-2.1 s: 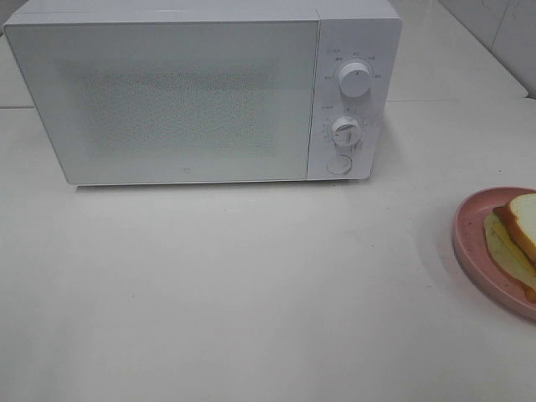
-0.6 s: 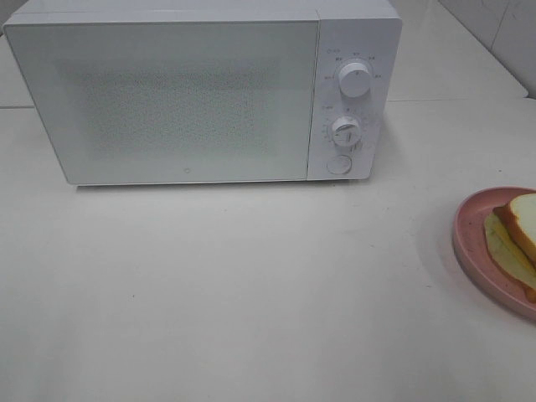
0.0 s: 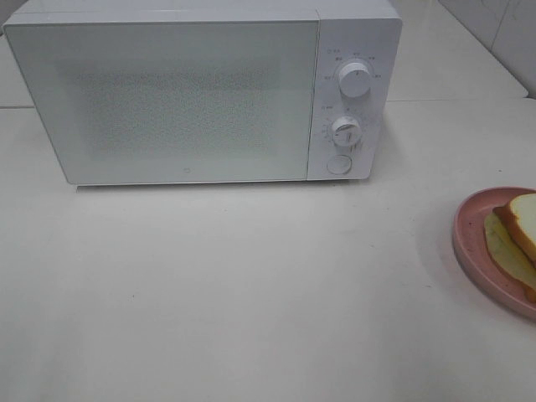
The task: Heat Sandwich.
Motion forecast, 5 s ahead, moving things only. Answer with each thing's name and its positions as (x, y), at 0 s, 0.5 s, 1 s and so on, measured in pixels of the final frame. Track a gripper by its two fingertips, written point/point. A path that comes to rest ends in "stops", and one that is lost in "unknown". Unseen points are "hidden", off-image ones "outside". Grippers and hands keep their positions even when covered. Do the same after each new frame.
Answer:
black robot gripper: outside (512, 126)/(528, 111) (473, 111)/(505, 95) (424, 124)/(468, 114) (381, 148)/(445, 146) (361, 156)/(428, 164) (356, 154)/(415, 173) (370, 142)/(400, 191) (384, 137)/(389, 199) (385, 160)/(385, 179) (381, 174)/(381, 180)

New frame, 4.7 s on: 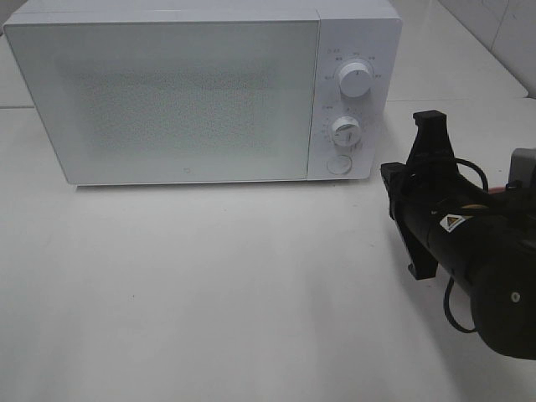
white microwave door: (174, 101) (174, 101) (174, 101) (174, 101) (174, 101) (174, 101) (174, 101) (169, 114) (135, 158) (110, 182) (102, 189)
black robot gripper: (384, 168)/(384, 173) (379, 178)/(379, 184) (361, 172)/(361, 177) (345, 166)/(345, 171) (337, 164)/(337, 170) (336, 162)/(336, 167) stops

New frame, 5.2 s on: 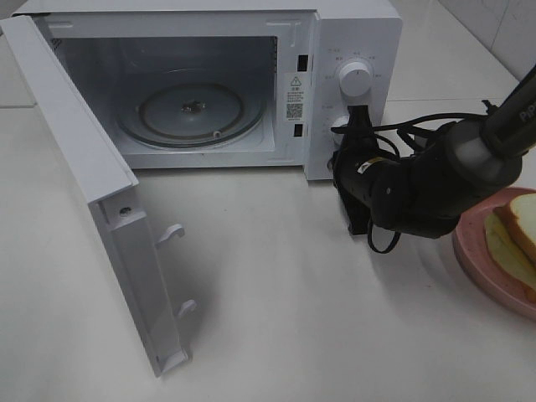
black robot gripper: (336, 159)/(336, 164) (341, 168)/(341, 173) (345, 196)/(345, 200) (351, 214)/(352, 217) (382, 231)/(385, 229) (435, 240)/(441, 237) (420, 242)/(473, 225) (437, 258)/(495, 236) (453, 277)/(510, 252) (440, 287)/(508, 264) (438, 294)/(507, 272)

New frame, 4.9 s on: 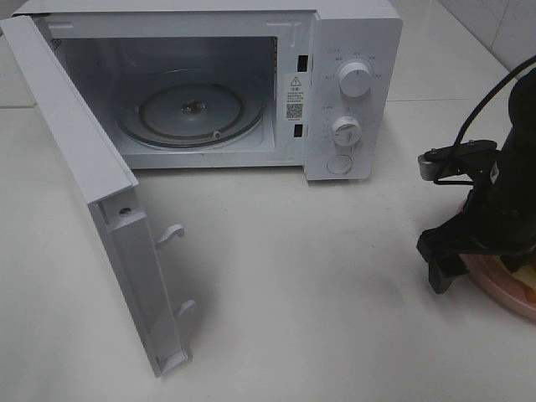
pink plate with sandwich: (533, 253) (533, 253) (534, 255) (534, 258) (534, 258) (534, 260) (534, 261) (534, 265) (534, 245) (532, 224) (513, 223)
black robot gripper: (440, 292)/(509, 270) (430, 300)/(497, 279) (446, 291)/(484, 278) (463, 283)/(472, 277) (469, 284)/(477, 278) (477, 290)/(484, 284) (485, 297)/(492, 290) (486, 307)/(492, 298) (494, 290)/(500, 281) (506, 280)/(511, 271) (490, 276)/(494, 266)

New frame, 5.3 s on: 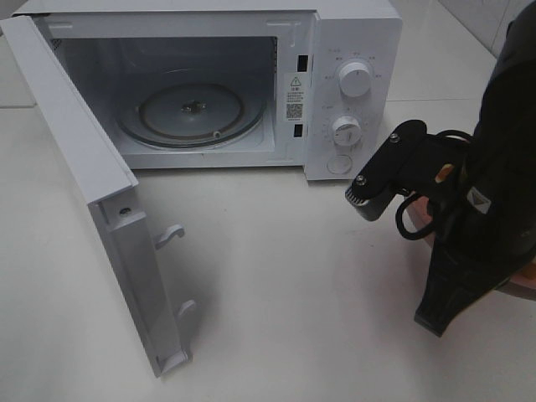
pink plate with sandwich: (501, 222) (458, 213) (410, 203) (350, 198) (309, 210) (300, 209) (306, 194) (310, 181) (296, 178) (277, 166) (250, 166)
black robot gripper: (481, 273)/(483, 264) (453, 262)/(455, 253) (423, 254)/(425, 244) (387, 255)/(389, 245) (364, 261)/(367, 251) (361, 257)/(364, 247) (376, 235)/(379, 225) (383, 218)/(386, 208) (368, 215)/(372, 206) (348, 207)/(351, 197) (313, 205)/(316, 196)

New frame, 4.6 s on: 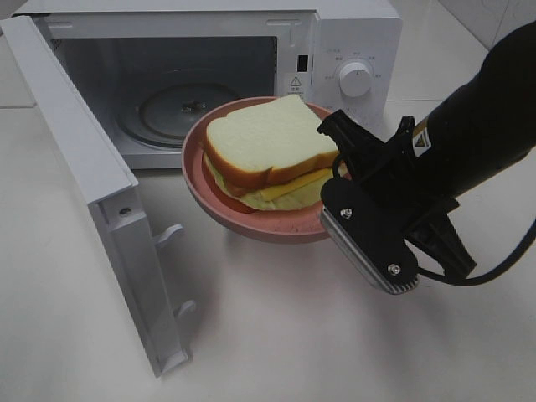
pink plate with sandwich: (276, 168) (243, 166) (224, 157) (204, 145) (195, 130) (192, 115) (193, 106) (190, 102) (188, 109) stops
black robot gripper: (346, 209)/(349, 199) (305, 203)/(308, 195) (280, 191)/(283, 183) (252, 175)/(255, 168) (236, 156)/(238, 150) (225, 141)/(228, 134) (219, 132)/(222, 126) (213, 129)/(215, 122) (210, 137)/(213, 130) (209, 141)/(212, 126) (208, 145)/(210, 122)

